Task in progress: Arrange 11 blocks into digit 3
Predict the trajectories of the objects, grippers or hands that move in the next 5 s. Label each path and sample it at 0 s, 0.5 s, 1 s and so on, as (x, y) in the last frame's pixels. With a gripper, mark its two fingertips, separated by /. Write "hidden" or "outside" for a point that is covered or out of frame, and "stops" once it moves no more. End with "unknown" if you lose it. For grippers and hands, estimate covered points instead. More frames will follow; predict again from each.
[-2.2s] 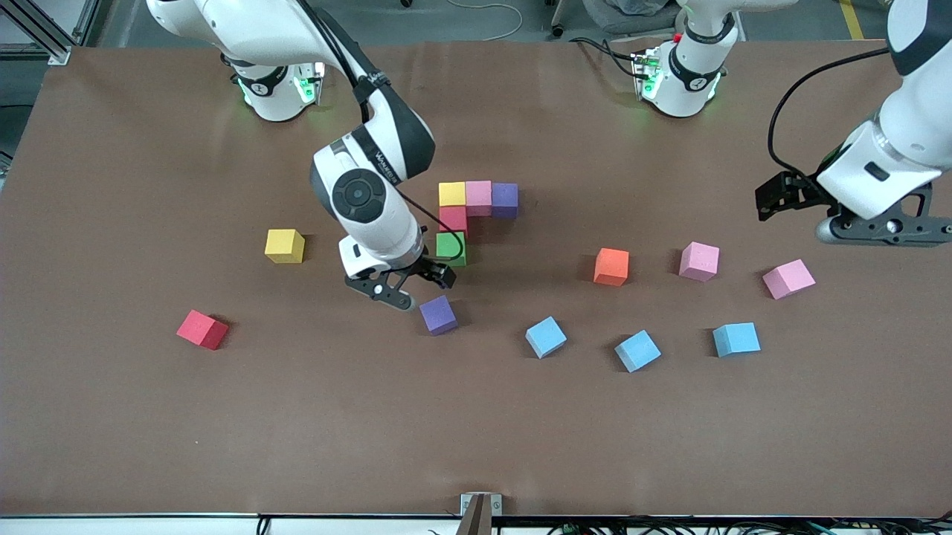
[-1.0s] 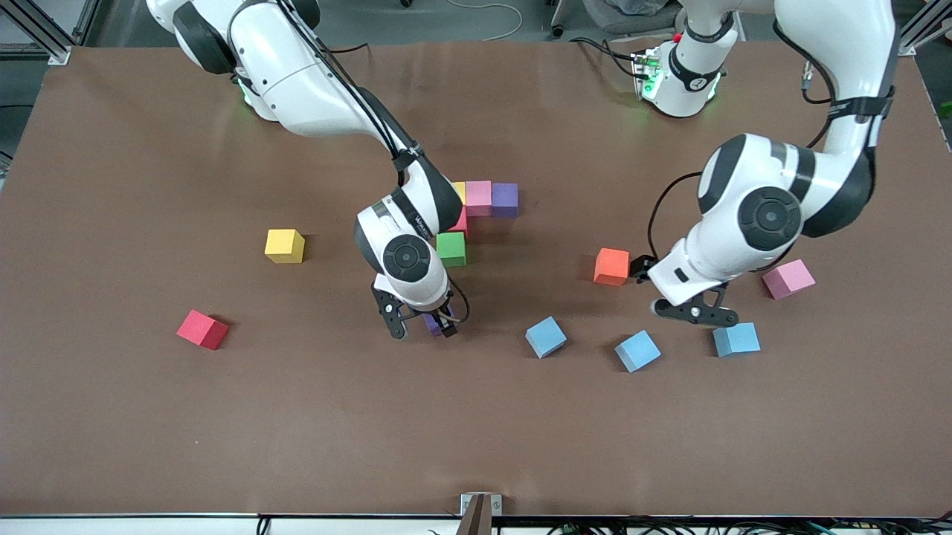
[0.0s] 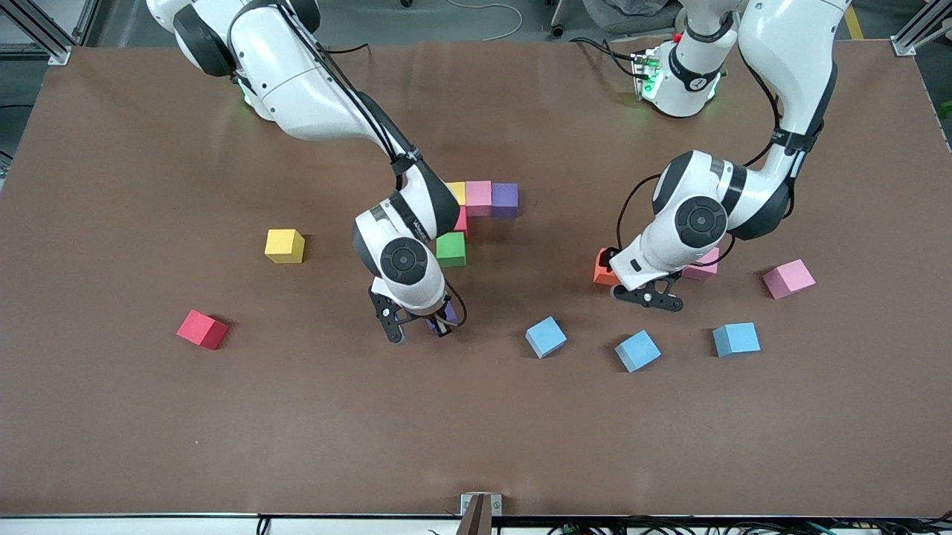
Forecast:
purple block: (440, 315) (447, 311) (448, 301) (448, 290) (449, 285) (449, 280) stops
orange block: (610, 266) (609, 266) (608, 266) (608, 266) (609, 265) (598, 259) (585, 253) (581, 248) (574, 246) (554, 255) (542, 260)
robot's left gripper: (612, 264)/(652, 272) (597, 259)/(636, 263) (597, 260)/(634, 263) (596, 262)/(631, 265) (603, 264)/(626, 266) (596, 262)/(617, 258) (578, 255)/(597, 246) (585, 255)/(604, 244) (574, 256)/(589, 241) (558, 263)/(567, 243) (547, 268)/(550, 247)
robot's right gripper: (432, 304)/(442, 325) (435, 305)/(455, 316) (436, 301)/(459, 300) (433, 288)/(456, 287) (434, 287)/(457, 286) (437, 283)/(460, 282) stops

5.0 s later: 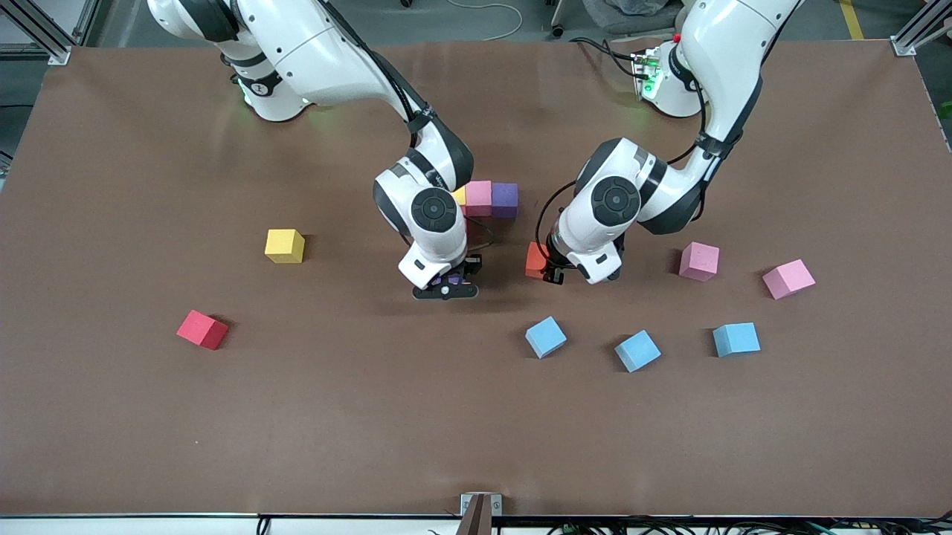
orange block: (541, 260) (526, 259) (511, 259) (499, 253) (488, 248) (484, 247) stops
robot's left gripper: (547, 269)/(550, 247) (531, 266)/(531, 245) (519, 264)/(517, 243) (508, 259)/(506, 239) (499, 255)/(496, 235) (491, 252)/(489, 232) stops
robot's right gripper: (439, 276)/(462, 275) (433, 275)/(467, 274) (432, 276)/(471, 275) (399, 285)/(441, 287) (341, 292)/(384, 301) (312, 285)/(354, 294) (285, 280)/(325, 289) (269, 262)/(308, 269) (261, 255)/(298, 260) (265, 249)/(301, 253) (256, 249)/(292, 252)

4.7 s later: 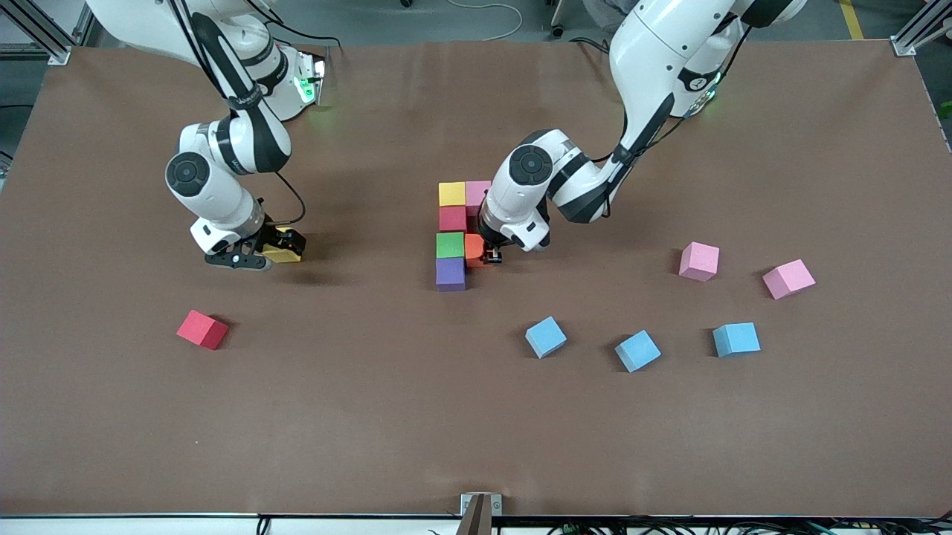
yellow block: (284, 245) (286, 245) (286, 245) (286, 245) (296, 250) (331, 264) (378, 282) (425, 300) (445, 307) stops
light blue block: (546, 336) (546, 336) (546, 336) (546, 336) (546, 336) (546, 336) (546, 336) (546, 336) (541, 338) (541, 324) (545, 293)
robot's left gripper: (486, 256)/(485, 236) (485, 255)/(484, 235) (487, 259)/(486, 228) (488, 259)/(488, 223) (505, 272)/(510, 232) (538, 329)/(556, 292) (542, 348)/(567, 317) (541, 350)/(568, 322) (538, 344)/(553, 325) (541, 340)/(550, 319) (550, 301)/(552, 279)
robot's right gripper: (261, 249)/(298, 252) (256, 249)/(293, 252) (258, 246)/(295, 249) (268, 247)/(291, 248) (278, 250)/(298, 251) (309, 264)/(331, 263) (372, 293)/(395, 291) (416, 306)/(439, 304) (436, 311)/(459, 309) stops

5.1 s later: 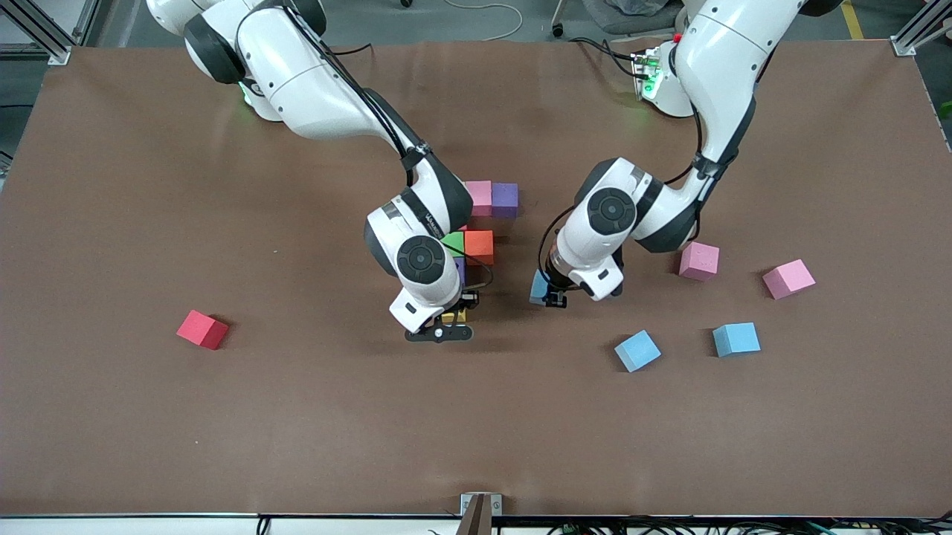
light blue block: (546, 288) (523, 264) (514, 252) (510, 250) stops
robot's left gripper: (549, 296)/(550, 274) (528, 269)/(522, 249) (520, 257)/(514, 237) (516, 256)/(511, 236) (513, 254)/(508, 235) (513, 254)/(508, 234) (513, 253)/(508, 234) (512, 253)/(507, 234) (514, 260)/(505, 226) (516, 265)/(507, 228) (556, 308)/(555, 266)

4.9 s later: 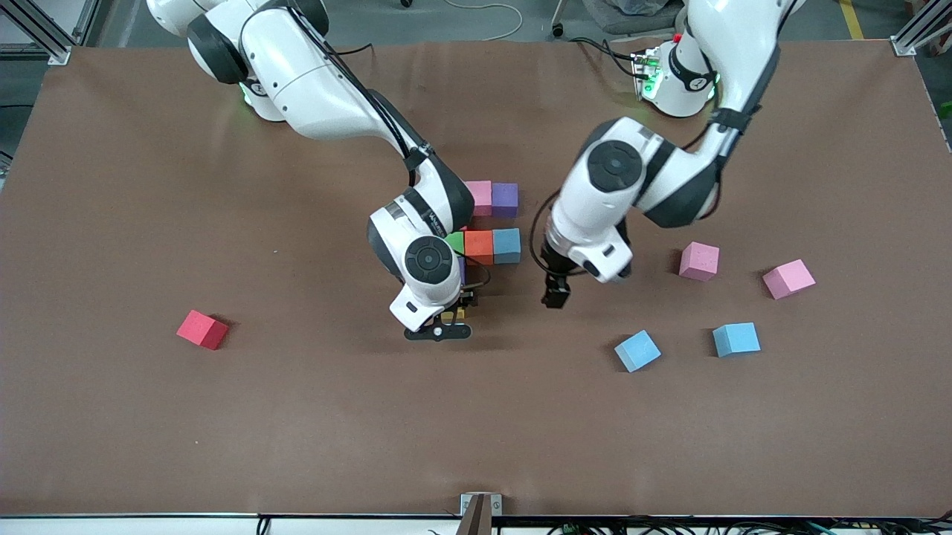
light blue block: (638, 351) (638, 351) (638, 351) (638, 351) (638, 351) (635, 351) (615, 349) (556, 327) (519, 317) (489, 312) (485, 308)
robot's left gripper: (550, 301)/(548, 259) (583, 343)/(601, 304) (617, 366)/(647, 338) (622, 364)/(655, 342) (633, 362)/(666, 341) (630, 358)/(660, 339) (614, 354)/(632, 341) (553, 335)/(565, 316) (516, 330)/(519, 307) (496, 321)/(494, 299) (493, 316)/(491, 294)
robot's right gripper: (422, 306)/(462, 305) (427, 307)/(467, 307) (432, 306)/(472, 306) (435, 306)/(475, 306) (435, 306)/(475, 306) (437, 304)/(477, 304) (416, 304)/(458, 304) (333, 317)/(380, 311) (189, 310)/(238, 308) (105, 273)/(158, 275) (83, 231)/(139, 234)

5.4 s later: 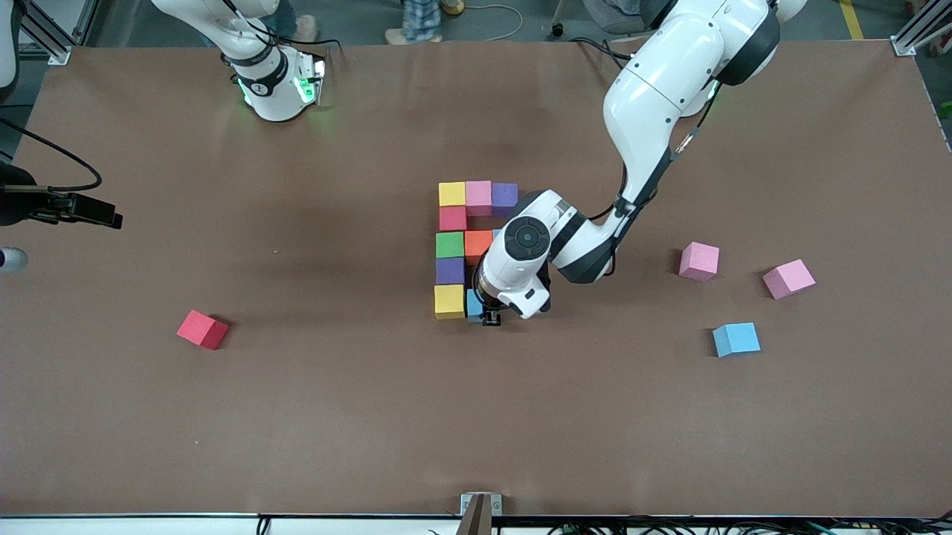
robot's left gripper: (488, 313)/(487, 292) (487, 312)/(486, 291) (483, 309)/(483, 288) (482, 308)/(481, 287) (485, 316)/(484, 282) (489, 321)/(490, 282) (565, 332)/(582, 291) (655, 343)/(689, 315) (717, 333)/(760, 323) (729, 337)/(770, 338) (724, 336)/(763, 337)
robot's right gripper: (63, 219)/(120, 223) (58, 217)/(116, 222) (60, 218)/(118, 221) (67, 218)/(125, 221) (68, 218)/(126, 221) (69, 210)/(128, 212) (68, 188)/(127, 190) (66, 186)/(125, 188) (60, 176)/(121, 177) (58, 171)/(119, 170) (60, 167)/(121, 166)

